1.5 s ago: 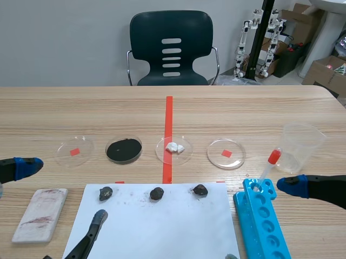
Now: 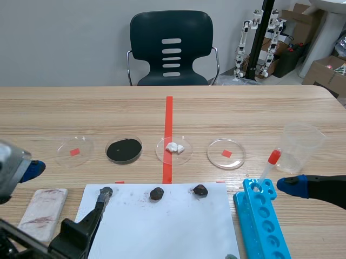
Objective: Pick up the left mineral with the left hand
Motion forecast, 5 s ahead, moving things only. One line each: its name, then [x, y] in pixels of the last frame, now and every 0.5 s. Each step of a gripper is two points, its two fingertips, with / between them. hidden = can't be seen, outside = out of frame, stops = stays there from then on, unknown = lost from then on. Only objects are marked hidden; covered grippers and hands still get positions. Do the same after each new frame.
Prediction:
robot's left gripper: [49, 172]/[104, 196] [63, 184]/[114, 186] [68, 197]/[117, 190] [86, 194]/[132, 188] [90, 194]/[133, 189] [94, 196]/[129, 192] [105, 196]/[116, 195] [102, 195]/[118, 193] [100, 182]/[121, 179] [98, 191]/[119, 188] [105, 193]/[113, 192]

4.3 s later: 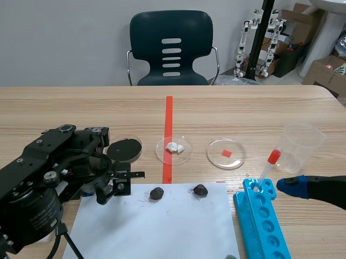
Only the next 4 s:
dark grey mineral: [105, 194] hidden hidden hidden [82, 141] [78, 164] [75, 182] [72, 180] [72, 180]
robot's left gripper: [98, 191]/[119, 189] [104, 193]/[114, 192] [105, 190]/[112, 189] [86, 157]/[94, 156] [85, 133]/[94, 136] [80, 170]/[90, 176] [75, 173]/[84, 179] stops

